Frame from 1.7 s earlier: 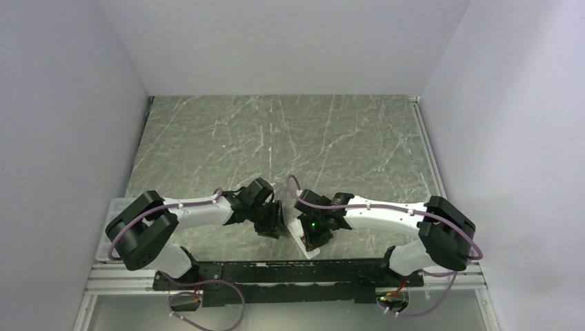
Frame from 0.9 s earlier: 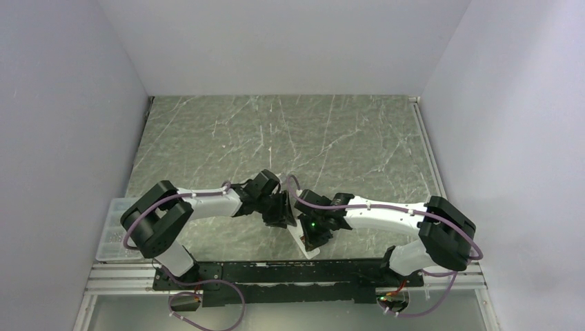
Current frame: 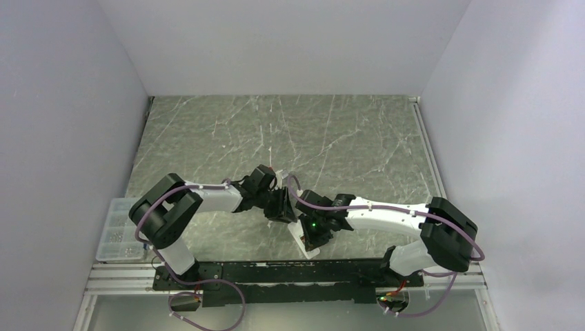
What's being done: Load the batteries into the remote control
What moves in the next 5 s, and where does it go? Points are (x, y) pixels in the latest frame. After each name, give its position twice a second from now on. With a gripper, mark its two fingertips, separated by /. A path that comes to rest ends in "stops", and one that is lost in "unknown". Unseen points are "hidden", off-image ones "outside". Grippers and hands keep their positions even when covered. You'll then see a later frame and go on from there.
robot's left gripper: (291, 221)/(296, 220) (294, 221)/(299, 221) (295, 221)/(300, 221) (287, 231)/(294, 231) (284, 227)/(293, 228) (286, 230)/(295, 230) (287, 232)/(294, 232) (288, 231)/(295, 232) (285, 227)/(293, 226) (275, 229)/(284, 227) (275, 235)/(285, 233)
robot's right gripper: (307, 248)/(309, 248) (304, 247)/(306, 247) (305, 247)/(307, 246) (313, 240)/(314, 240) (304, 238)/(305, 237) (299, 243)/(300, 242) (297, 241)/(298, 240) (301, 237)/(302, 235) (306, 239)/(307, 238) (320, 242)/(321, 241) (320, 246)/(321, 245)

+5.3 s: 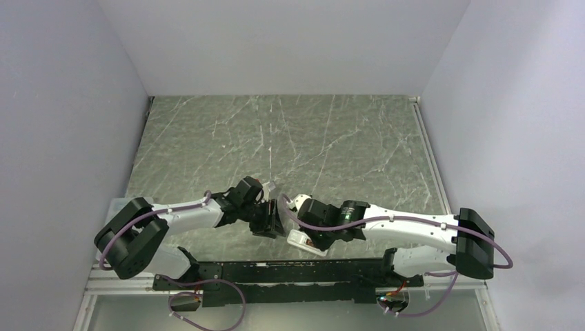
white remote control: (308, 243) (308, 243) (309, 244) (308, 245) (305, 243) (302, 240) (298, 236) stops
robot's left gripper: (276, 236)/(285, 234) (276, 234)/(285, 232) (276, 234)/(285, 232) (276, 234)/(285, 232) (276, 234)/(284, 232) (276, 233)/(285, 231) (284, 218)/(292, 216) (286, 220)/(292, 218) stops
robot's right gripper: (316, 244)/(317, 243) (313, 245)/(314, 244) (314, 246)/(315, 245) (313, 250)/(314, 249) (308, 245)/(309, 244) (305, 243)/(307, 242) (302, 241)/(303, 240) (303, 241)/(304, 241) (301, 243)/(303, 242) (299, 244)/(300, 243) (297, 245)/(299, 244)

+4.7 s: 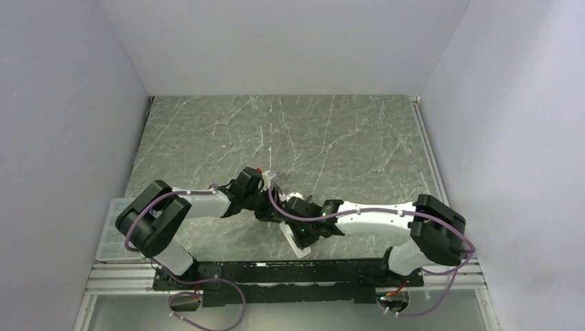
robot's left gripper: (282, 221)/(289, 220) (281, 222)/(287, 220) (281, 228)/(288, 227) (278, 231)/(285, 229) (276, 231)/(283, 230) (275, 231)/(282, 230) (275, 232)/(282, 231) (275, 232)/(282, 231) (275, 232)/(282, 231) (275, 232)/(282, 231) (274, 224)/(282, 223)
robot's right gripper: (298, 244)/(299, 243) (296, 245)/(299, 243) (280, 235)/(287, 232) (285, 234)/(291, 230) (295, 252)/(300, 249) stops

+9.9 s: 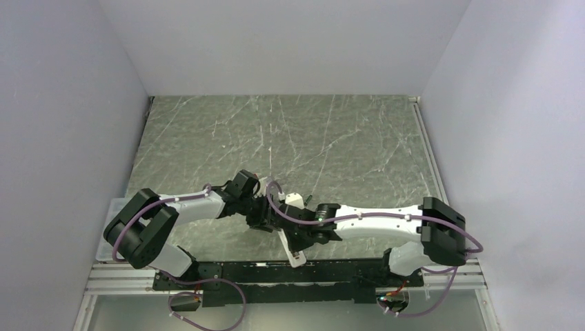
robot's left gripper: (272, 230)/(280, 229) (272, 230)/(280, 229) (272, 230)/(280, 229) (273, 231)/(281, 230) (273, 231)/(281, 230) (271, 231)/(279, 230) (269, 222)/(277, 222) (261, 218)/(270, 218) (260, 219)/(269, 219) stops
robot's right gripper: (290, 248)/(295, 246) (296, 254)/(298, 253) (296, 256)/(297, 255) (295, 254)/(296, 254) (294, 252)/(295, 251) (293, 244)/(296, 243) (298, 216)/(312, 212) (309, 195)/(318, 193) (305, 189)/(310, 188) (311, 194)/(312, 194) (309, 209)/(310, 209)

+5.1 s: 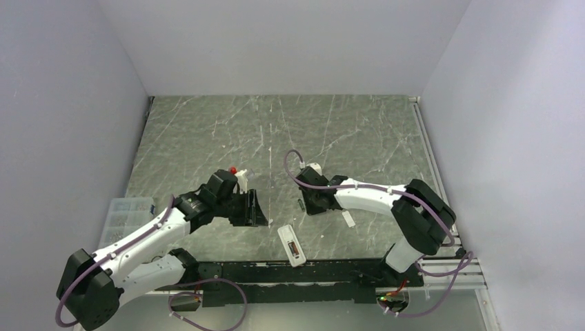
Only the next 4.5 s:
dark green battery: (301, 205) (294, 207) (294, 207) (294, 207) (295, 208) (299, 211) (296, 238) (295, 245) stops
robot's right gripper: (311, 210)/(312, 210) (296, 196)/(304, 194) (287, 203)/(296, 200) (289, 202)/(294, 200) (292, 202)/(292, 202) (295, 203)/(296, 203) (293, 230)/(293, 229) (288, 233)/(288, 233) (292, 234)/(293, 234) (291, 238)/(292, 237)

